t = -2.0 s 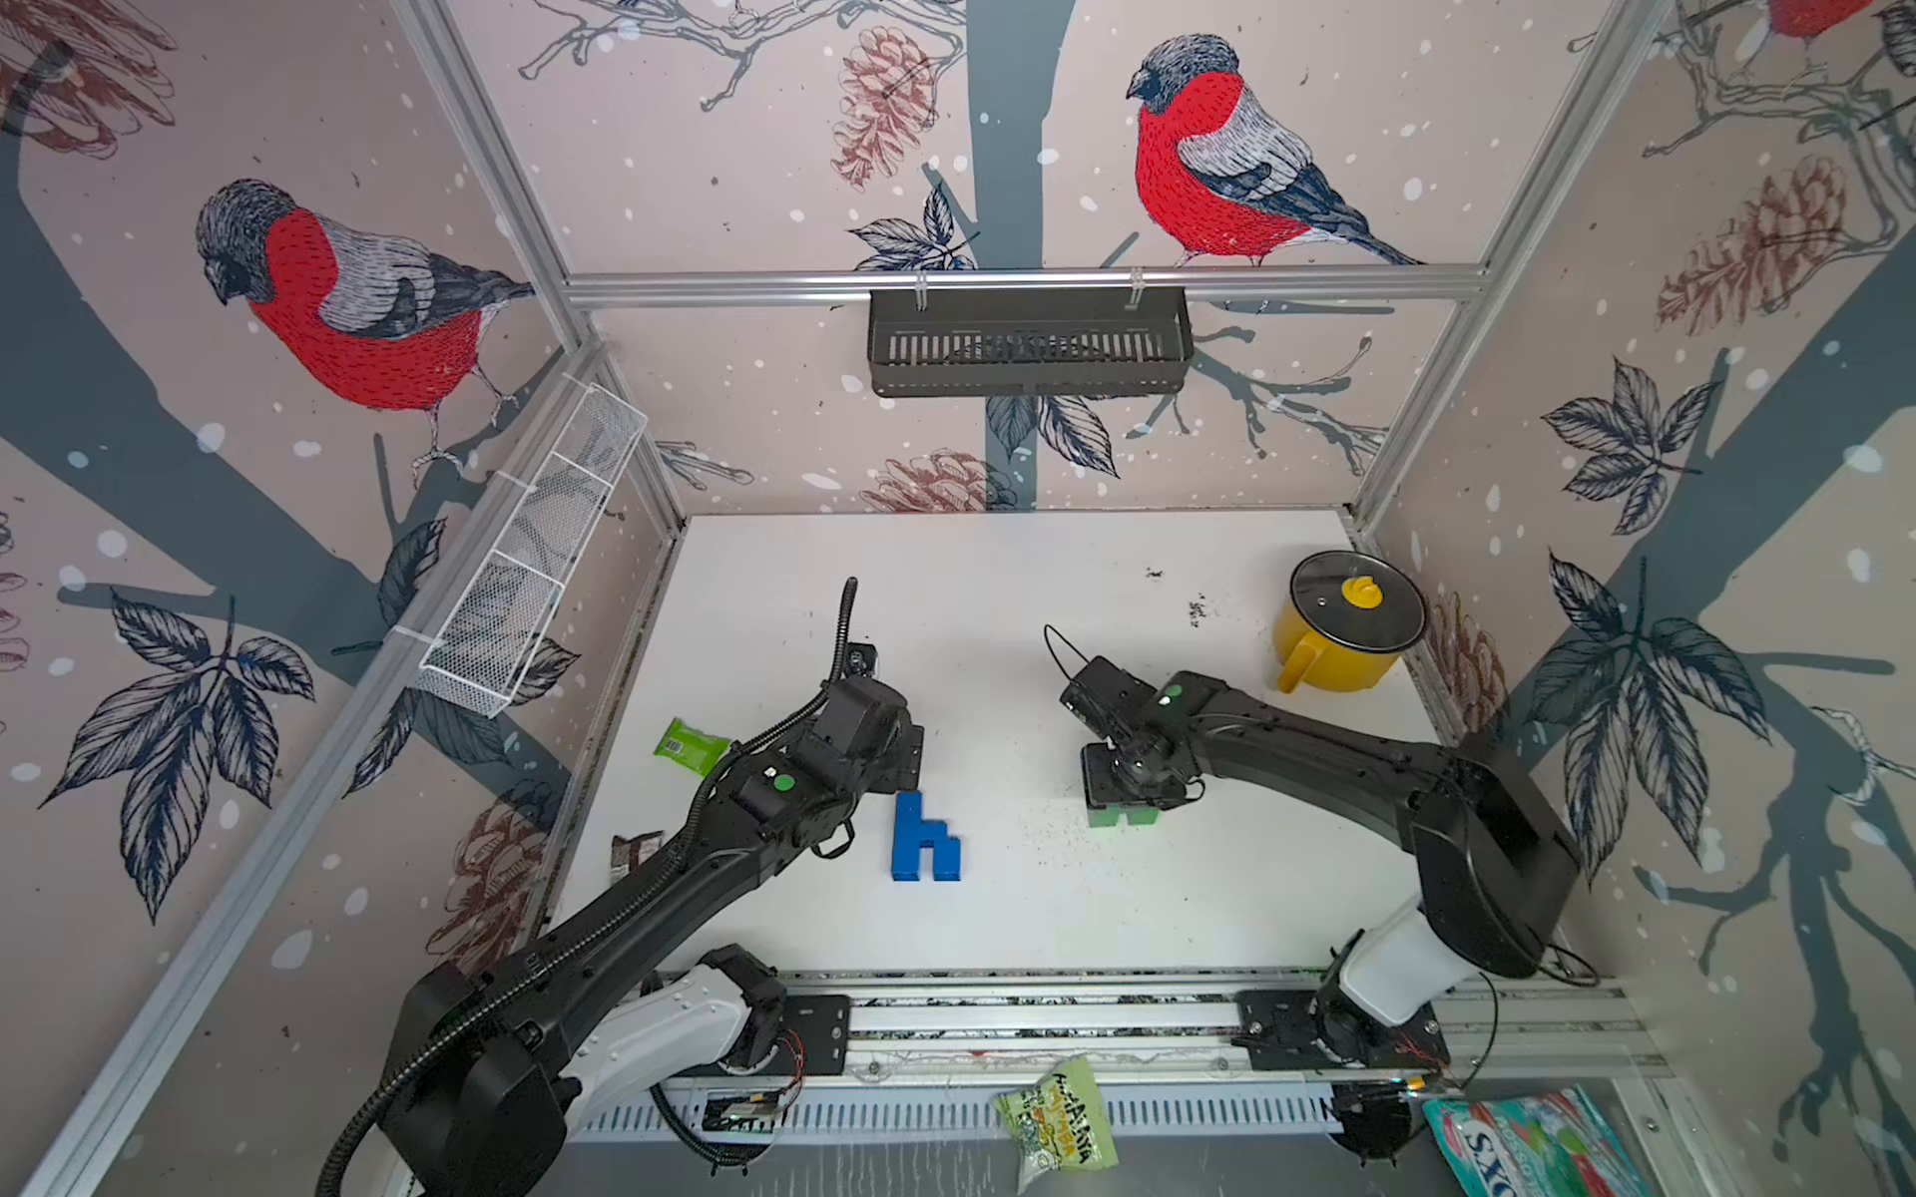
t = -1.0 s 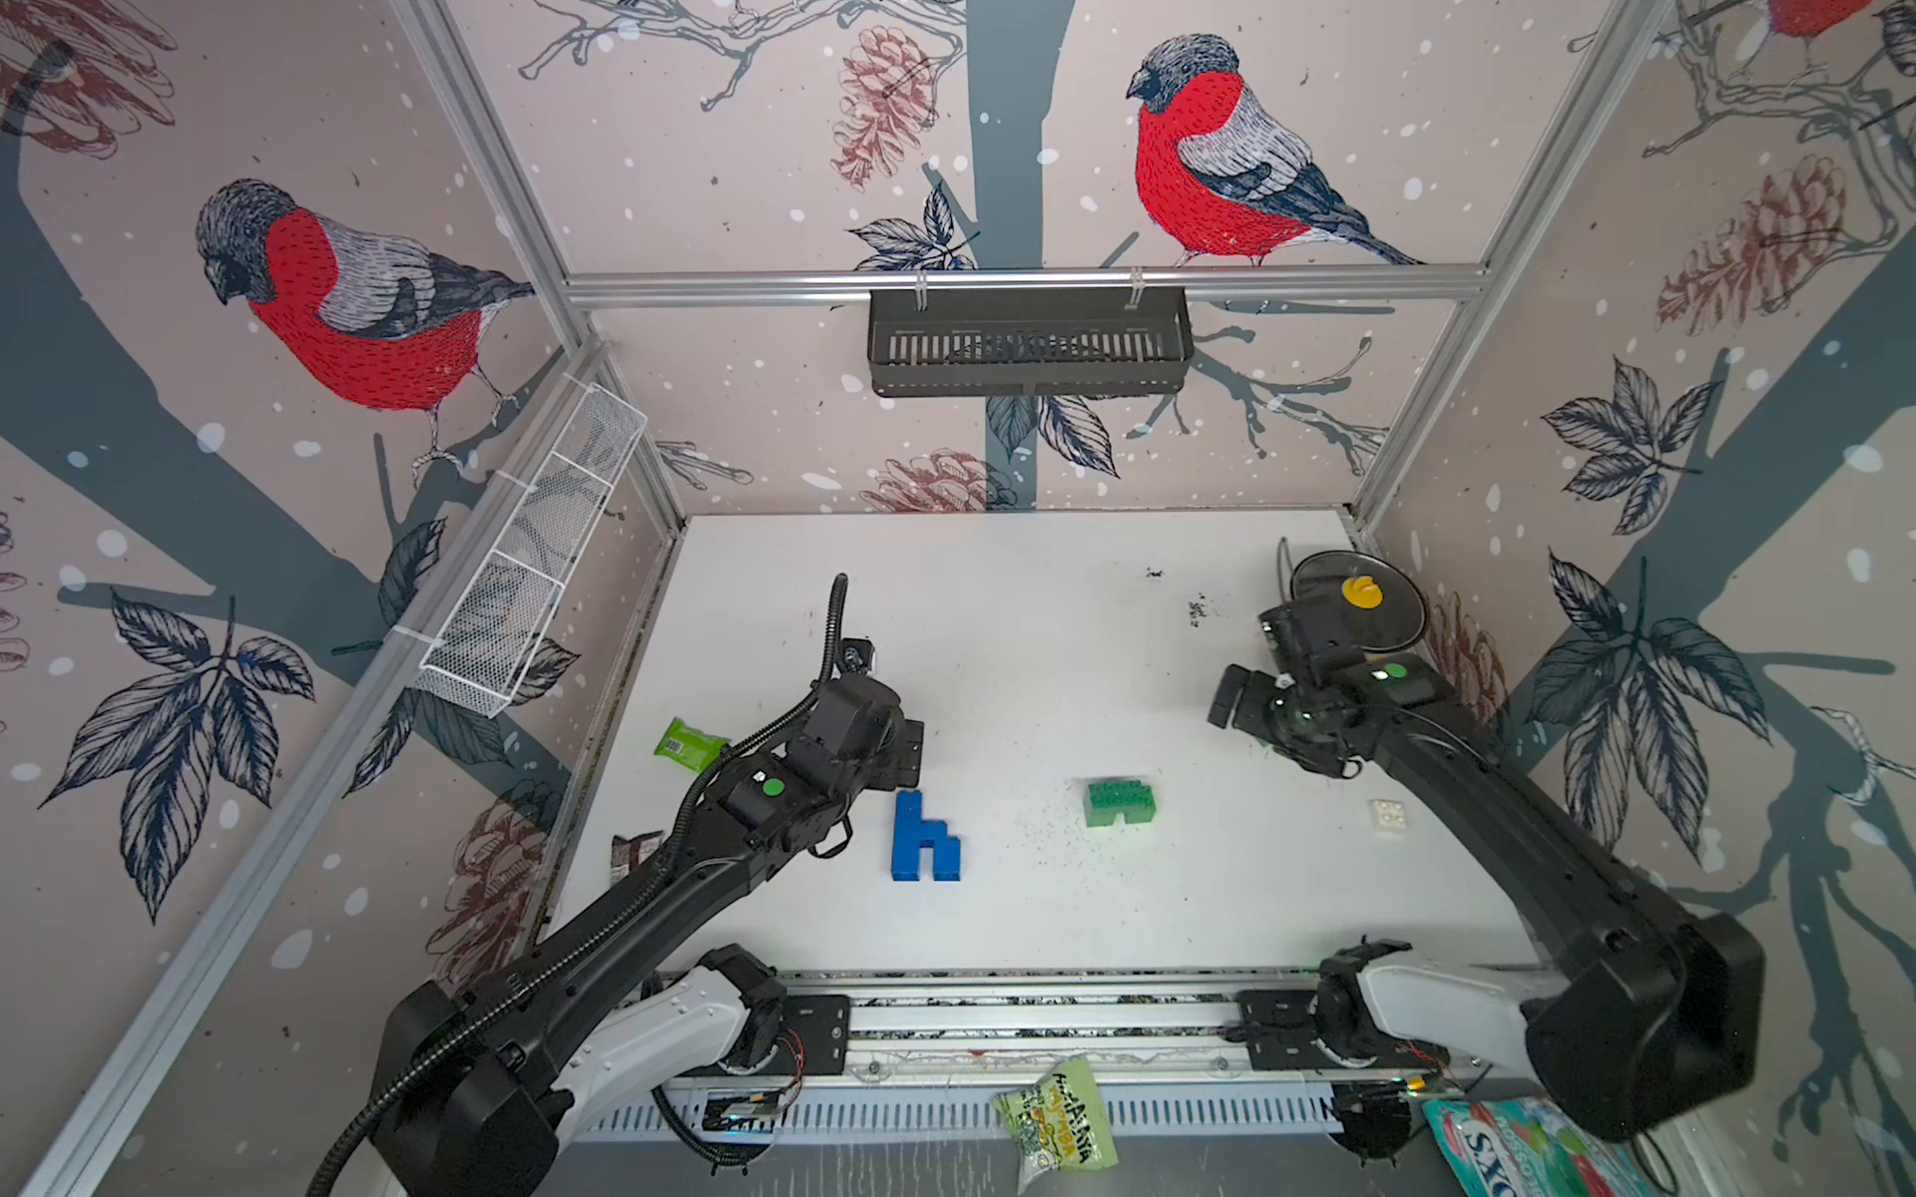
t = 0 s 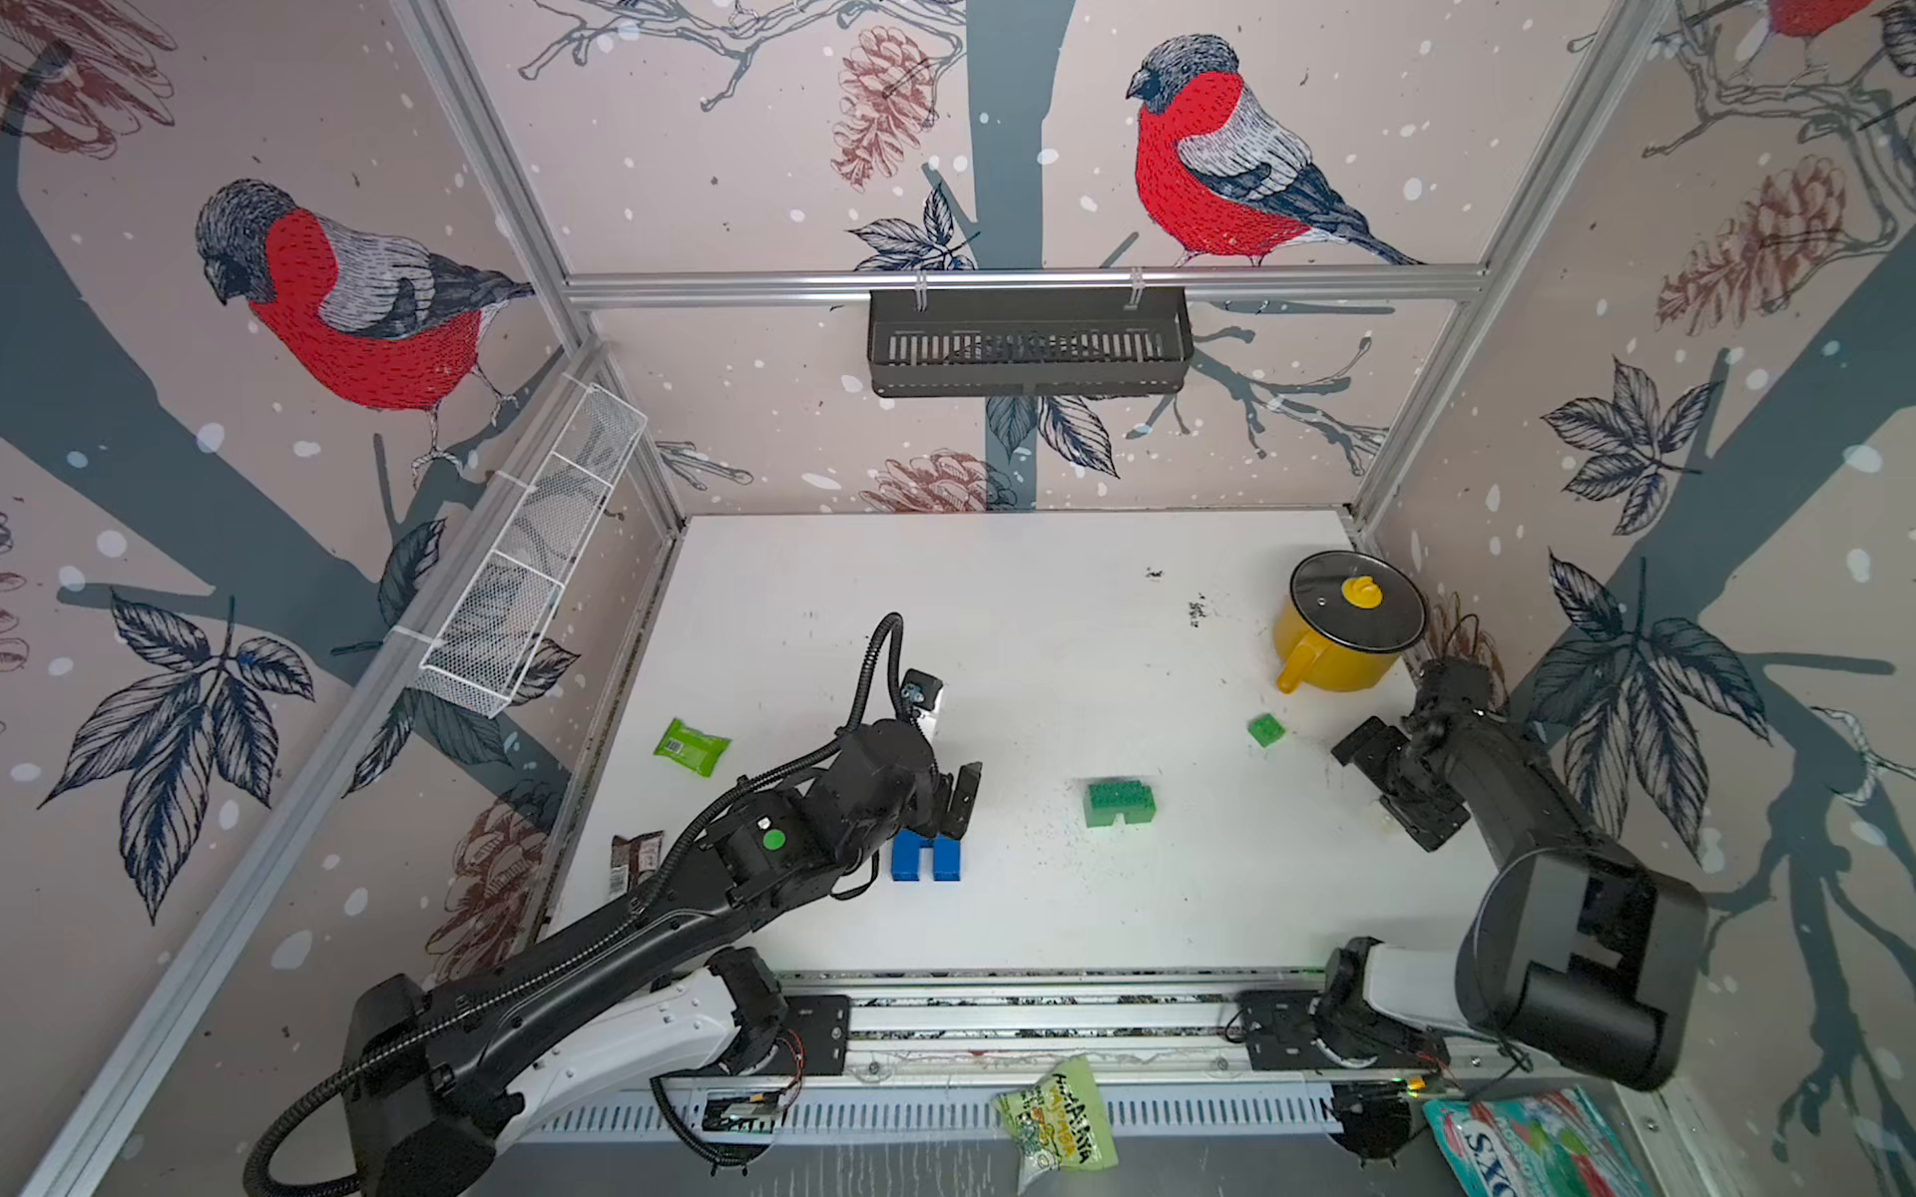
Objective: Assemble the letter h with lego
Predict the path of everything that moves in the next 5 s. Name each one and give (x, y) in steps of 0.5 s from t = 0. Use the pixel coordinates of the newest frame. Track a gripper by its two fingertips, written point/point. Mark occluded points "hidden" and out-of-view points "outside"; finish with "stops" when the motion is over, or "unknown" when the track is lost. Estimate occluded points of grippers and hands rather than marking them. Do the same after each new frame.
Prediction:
robot's left gripper: (901, 735)/(978, 767) (884, 728)/(963, 756) (879, 726)/(959, 753) (876, 724)/(956, 752) (852, 705)/(937, 726) (846, 697)/(932, 715) (843, 694)/(930, 711) (835, 691)/(924, 706) (833, 691)/(922, 705) stops
robot's right gripper: (1347, 764)/(1408, 827) (1305, 747)/(1366, 796) (1343, 742)/(1400, 796) (1372, 748)/(1427, 805) (1359, 740)/(1405, 791) (1331, 742)/(1373, 786) (1333, 757)/(1373, 800) (1328, 766)/(1369, 805) (1319, 770)/(1353, 800) (1310, 778)/(1335, 798) (1307, 773)/(1329, 790)

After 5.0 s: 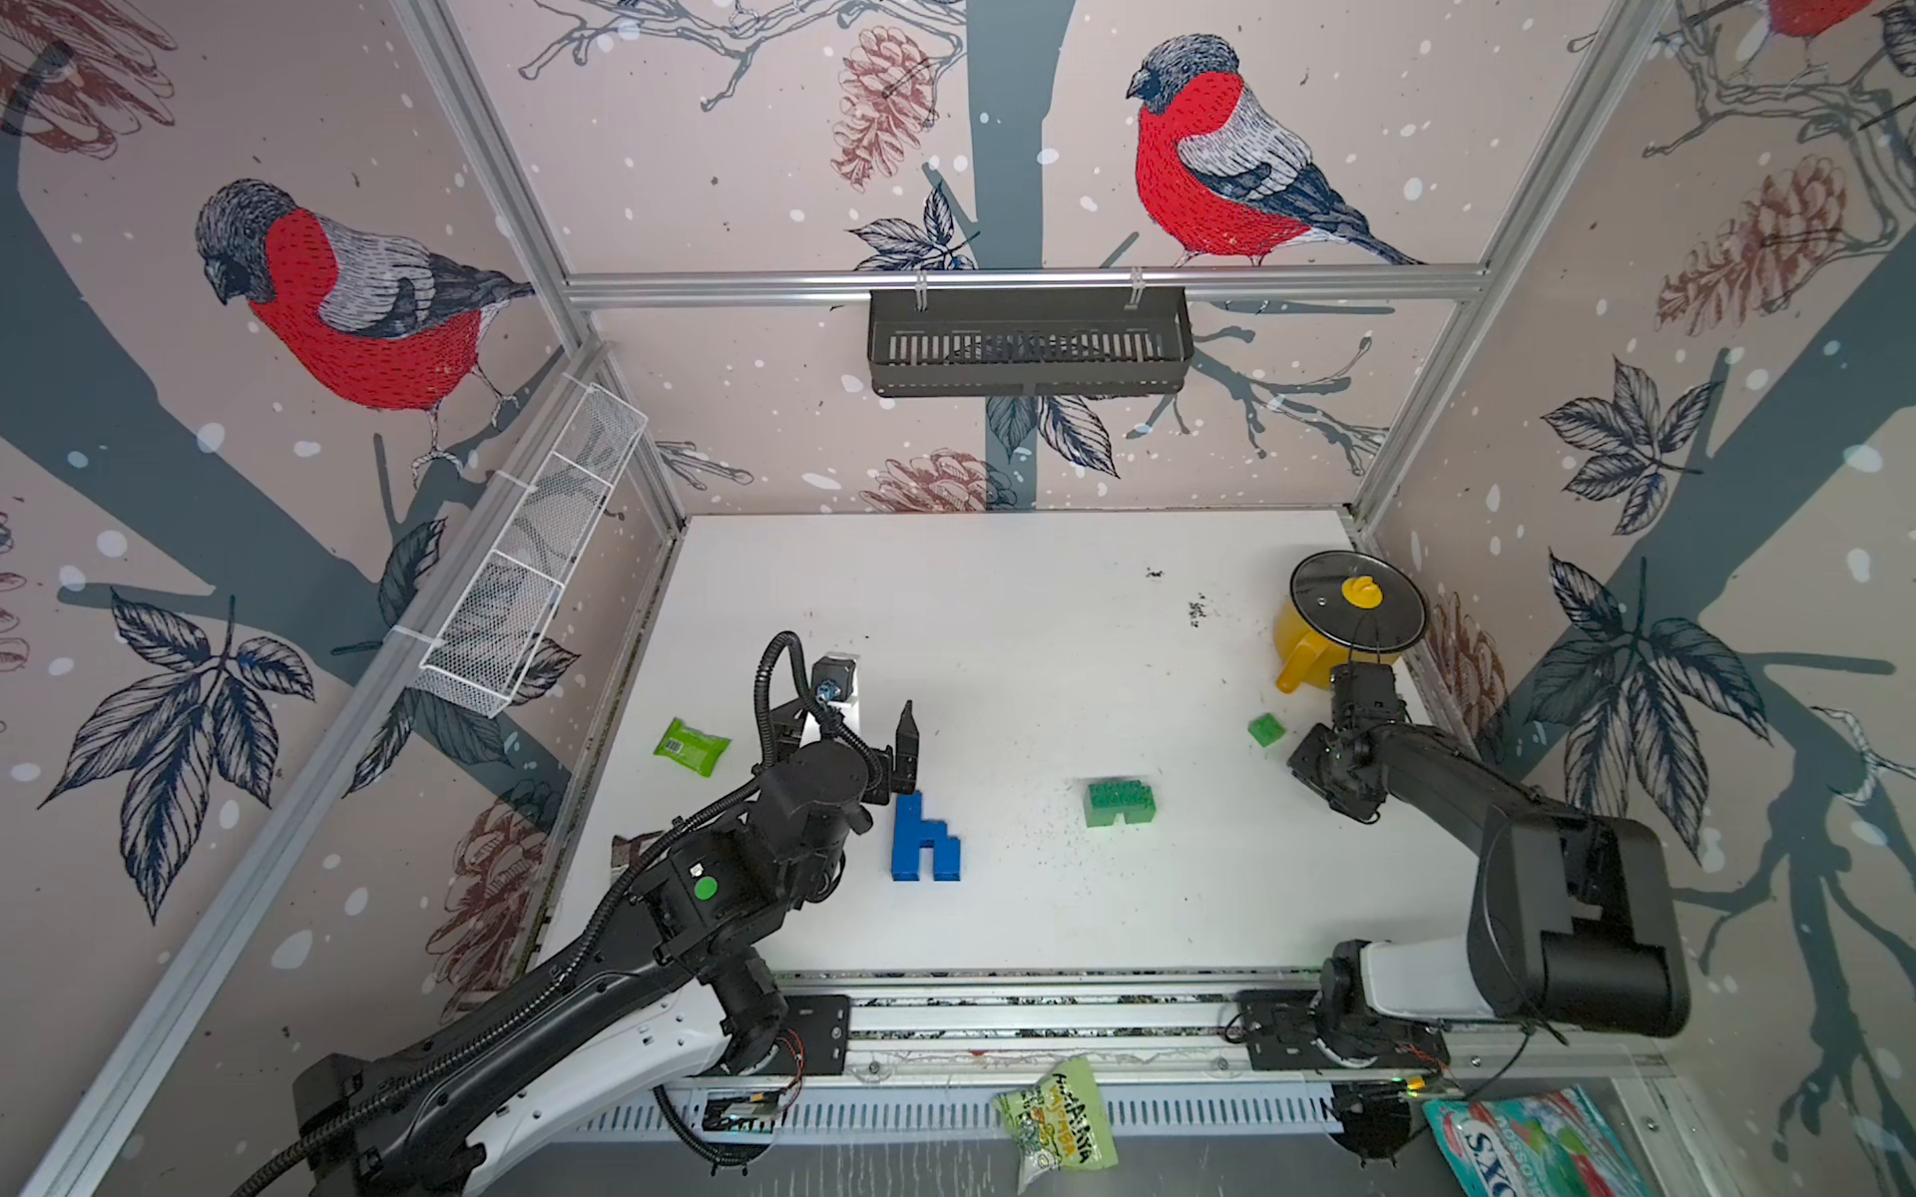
robot's right gripper: (1307, 773)/(1329, 790) (1258, 752)/(1283, 764) (1175, 730)/(1201, 732) (1097, 787)/(1122, 782) stops

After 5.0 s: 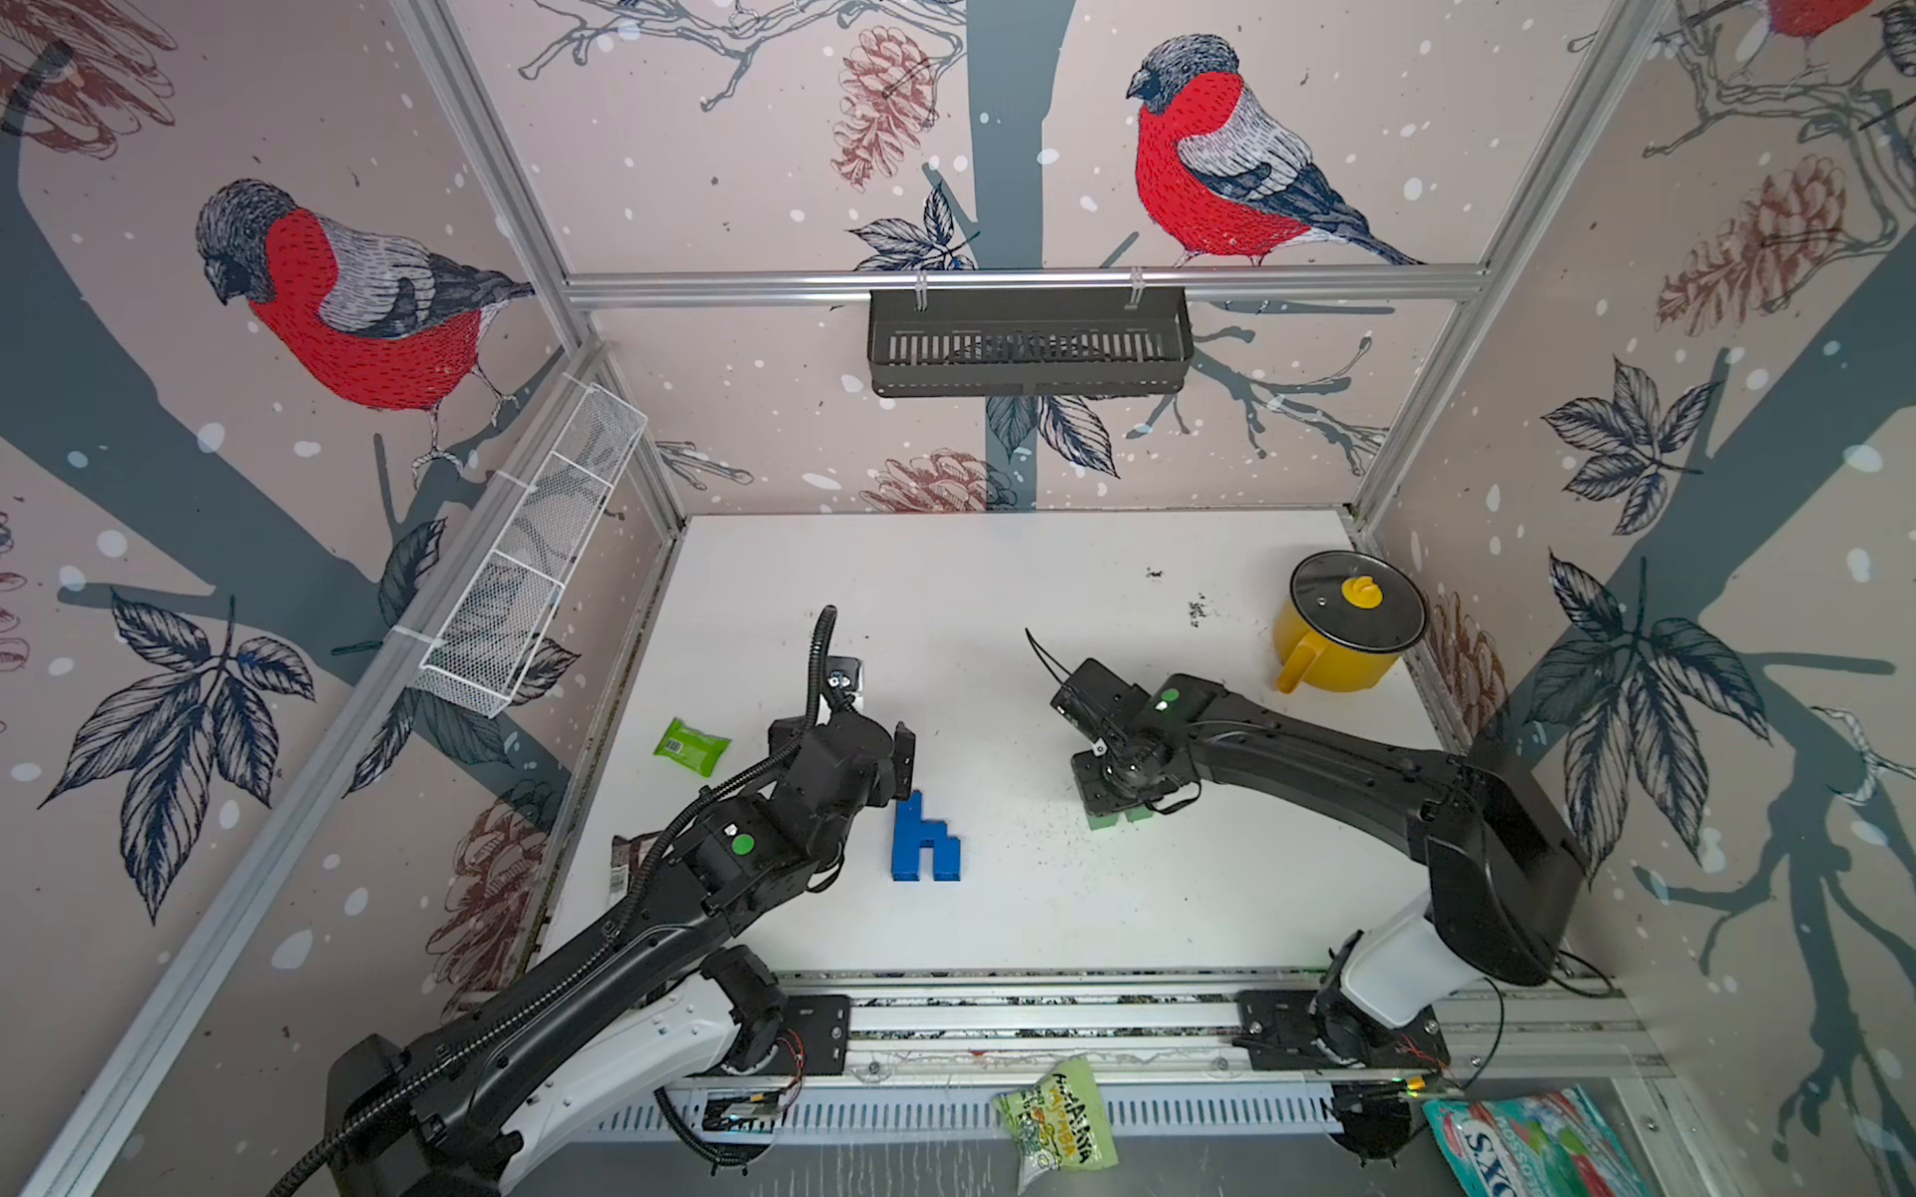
robot's right gripper: (1091, 797)/(1116, 791) (1095, 801)/(1120, 794) (1095, 807)/(1121, 798) (1099, 809)/(1127, 798) (1100, 801)/(1127, 791) (1100, 802)/(1126, 792) (1101, 799)/(1125, 789) (1100, 801)/(1123, 792) (1096, 793)/(1120, 786) (1082, 788)/(1128, 782) (1112, 719)/(1191, 725)

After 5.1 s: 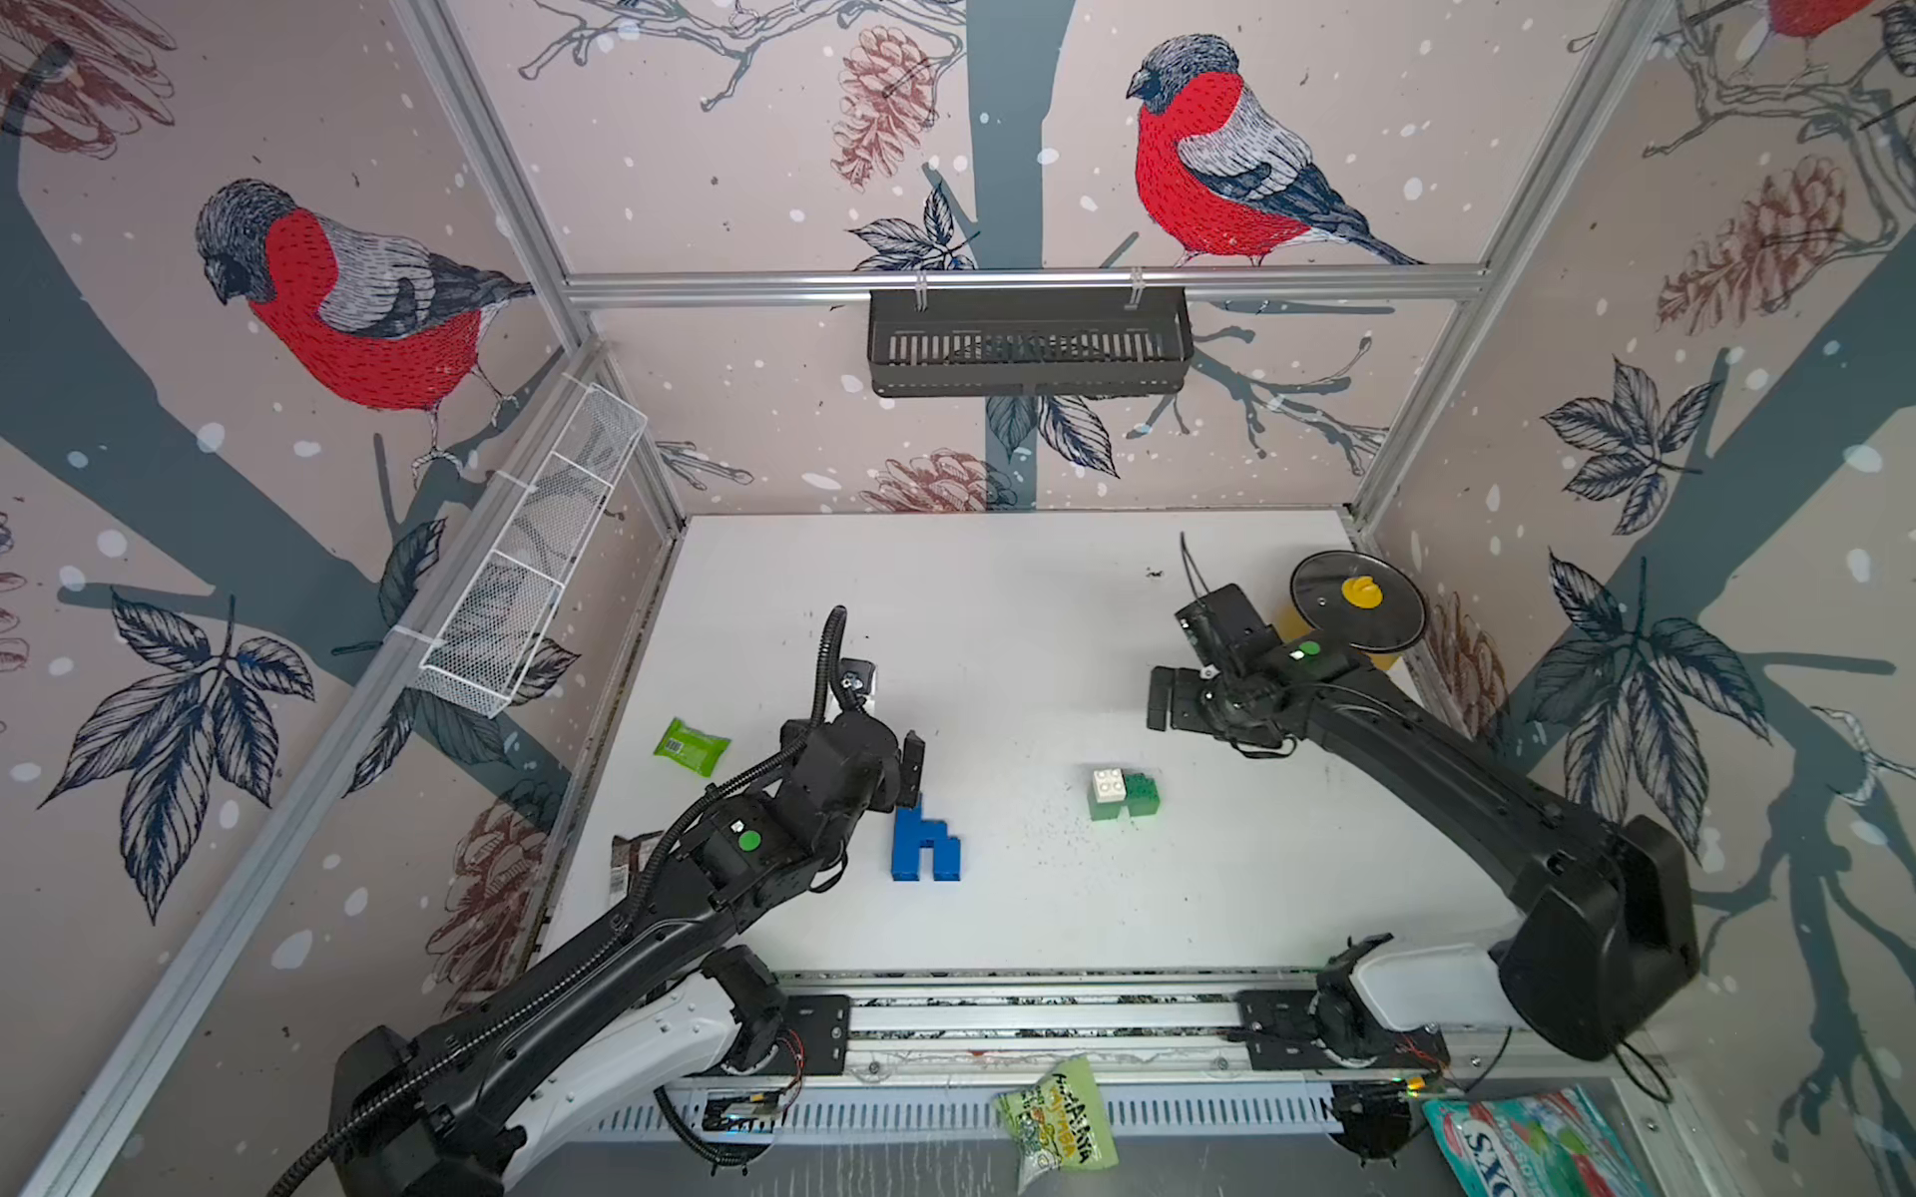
robot's right gripper: (1152, 710)/(1232, 723) (1220, 705)/(1294, 731) (1221, 697)/(1292, 722) (1203, 701)/(1273, 725) (1189, 716)/(1253, 734) (1203, 718)/(1253, 737) (1213, 723)/(1250, 738) (1222, 724)/(1252, 736) (1226, 726)/(1251, 736) (1216, 723)/(1239, 730) (1163, 720)/(1188, 723)

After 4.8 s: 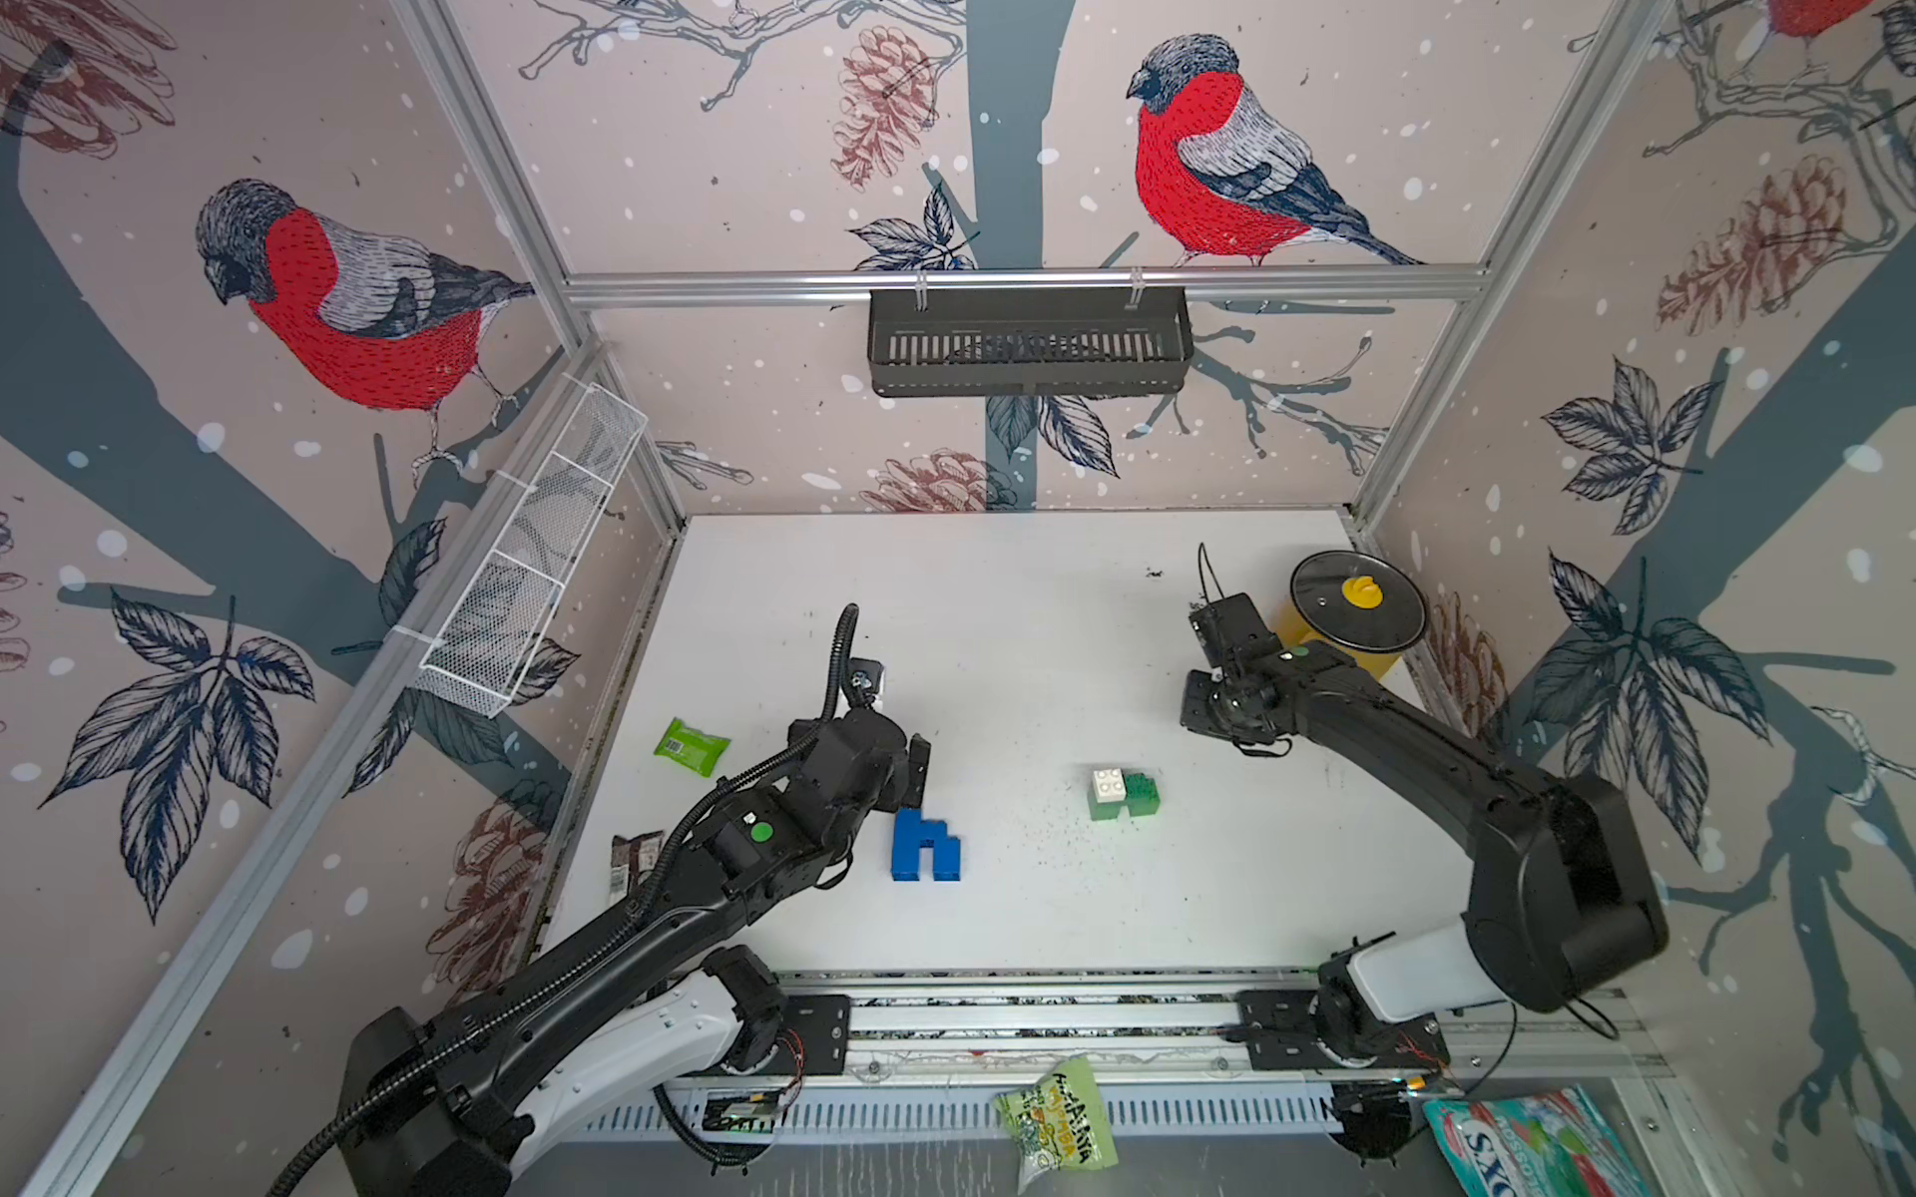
robot's right gripper: (1193, 715)/(1217, 721) (1120, 754)/(1145, 753) (1094, 789)/(1120, 785) (1102, 781)/(1128, 777) (1102, 777)/(1128, 773) (1100, 782)/(1125, 777) stops

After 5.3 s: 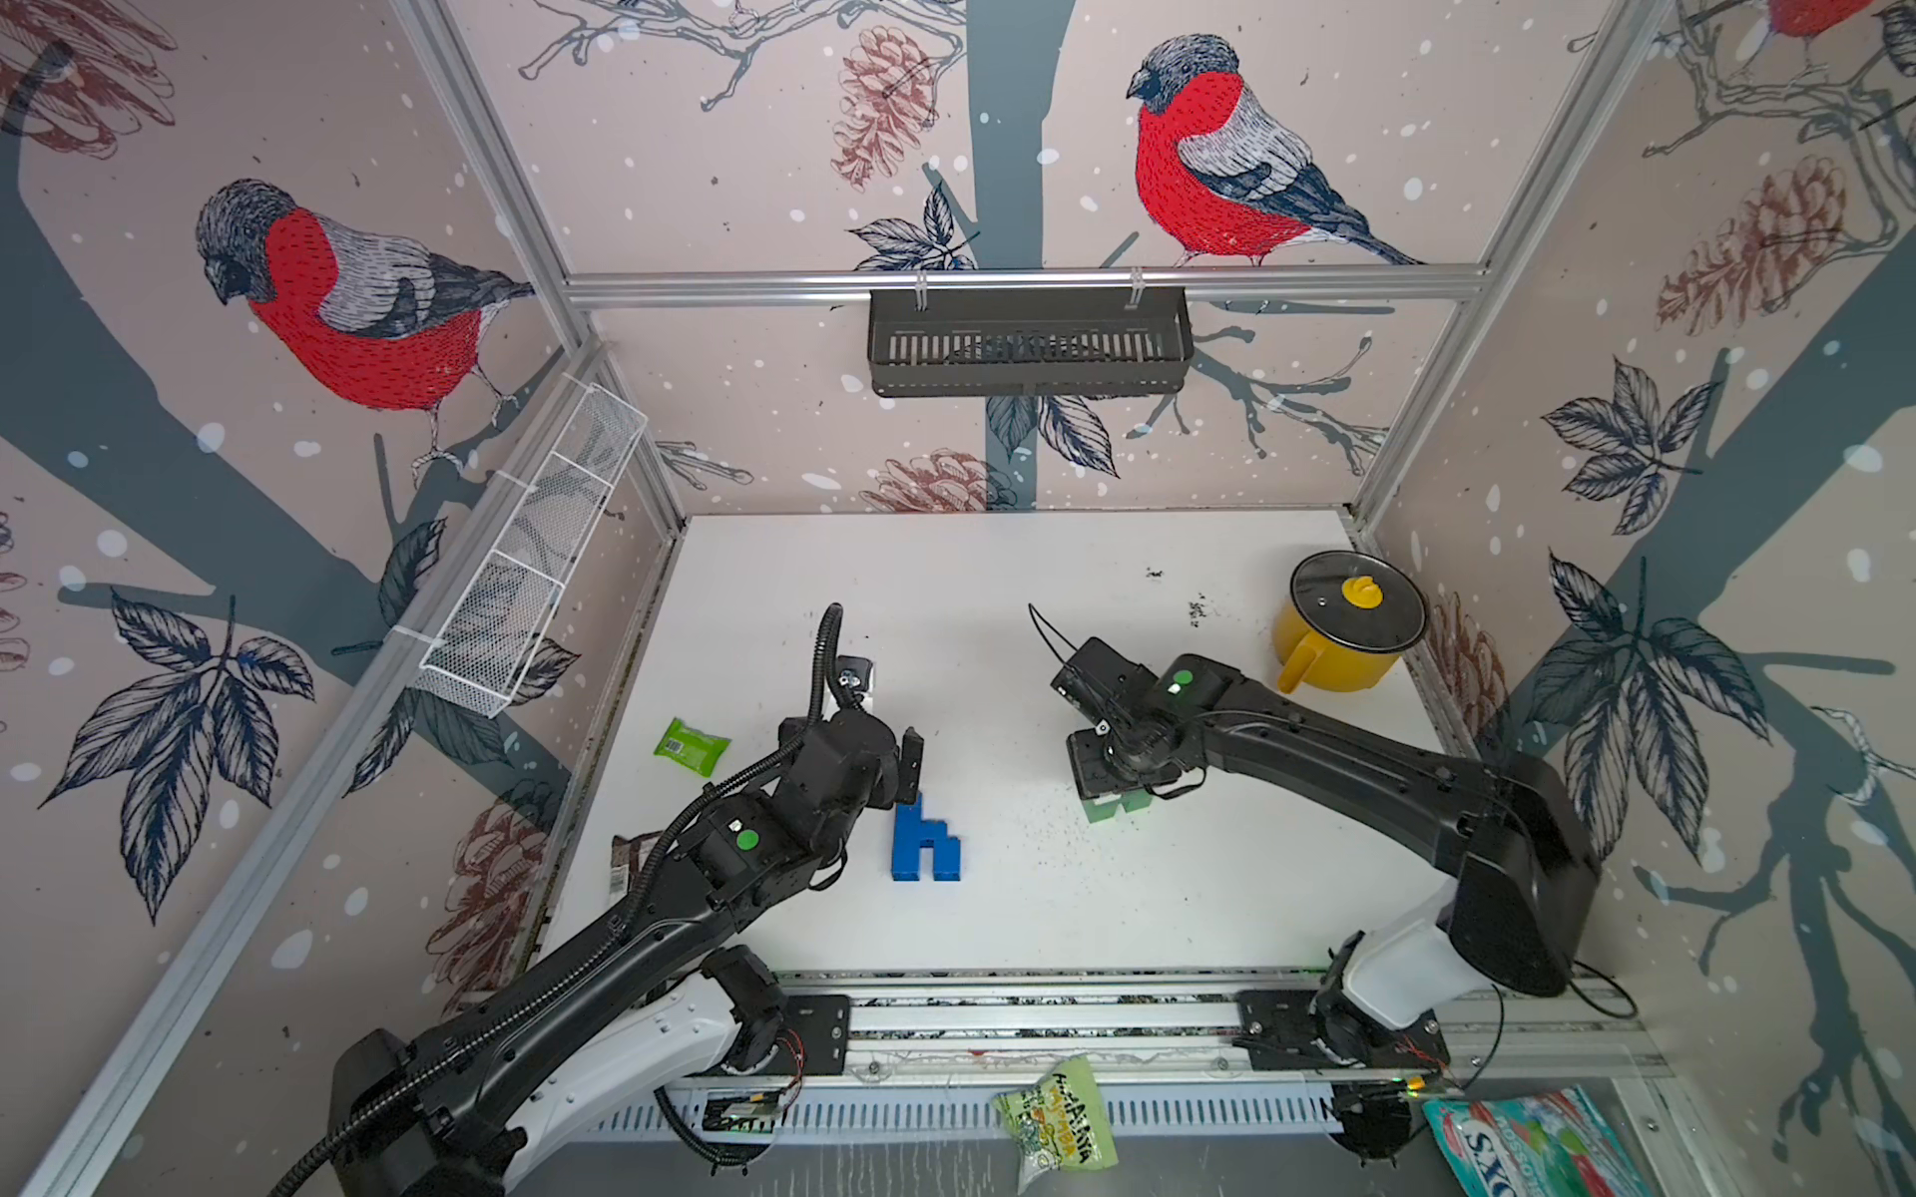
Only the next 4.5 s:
green lego arch assembly: (1114, 796) hidden (1114, 802) (1114, 802) (1114, 802) (1114, 802) (1115, 802) (1120, 805) (1141, 817) (1157, 831)
robot's right gripper: (1078, 778)/(1128, 769) (1070, 806)/(1139, 783) (1085, 801)/(1140, 788) (1091, 797)/(1137, 787) (1091, 795)/(1129, 785) (1092, 792)/(1122, 783) (1095, 789)/(1120, 782) (1098, 781)/(1124, 775) (1113, 787)/(1140, 783) (1119, 794)/(1145, 789)

